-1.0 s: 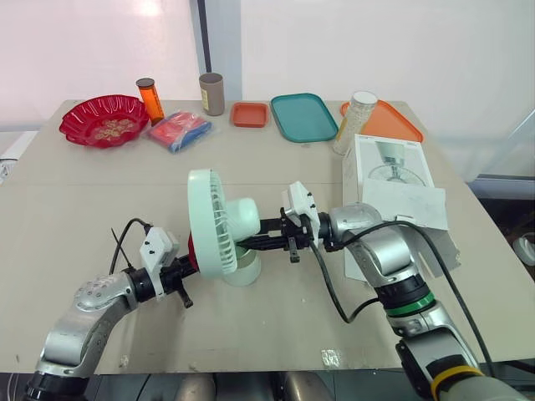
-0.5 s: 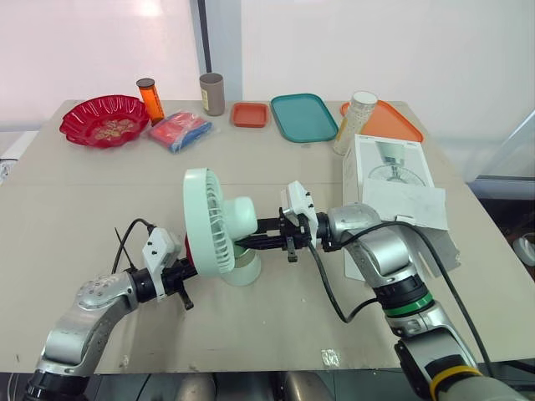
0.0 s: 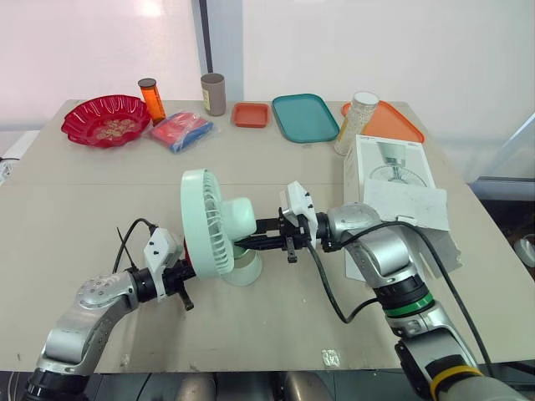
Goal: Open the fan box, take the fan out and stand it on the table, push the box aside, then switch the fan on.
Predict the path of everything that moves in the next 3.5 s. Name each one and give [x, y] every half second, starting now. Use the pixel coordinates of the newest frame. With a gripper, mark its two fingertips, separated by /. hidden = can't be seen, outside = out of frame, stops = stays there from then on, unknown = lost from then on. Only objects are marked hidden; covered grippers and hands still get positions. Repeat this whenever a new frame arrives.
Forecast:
mint green desk fan: [219, 226] [219, 226] [219, 226] [209, 205] [191, 170] stops
left gripper: [232, 252]/[234, 256] [230, 253]/[232, 257] [228, 253]/[231, 257] [204, 254]/[215, 266] [164, 256]/[190, 280] [166, 256]/[193, 278] [167, 252]/[195, 276] [134, 234]/[164, 254]
right gripper: [233, 243]/[234, 230] [233, 243]/[234, 230] [233, 244]/[234, 230] [223, 225]/[225, 212] [206, 192]/[209, 181] [200, 187]/[204, 177] [201, 206]/[212, 176] [235, 223]/[245, 191]

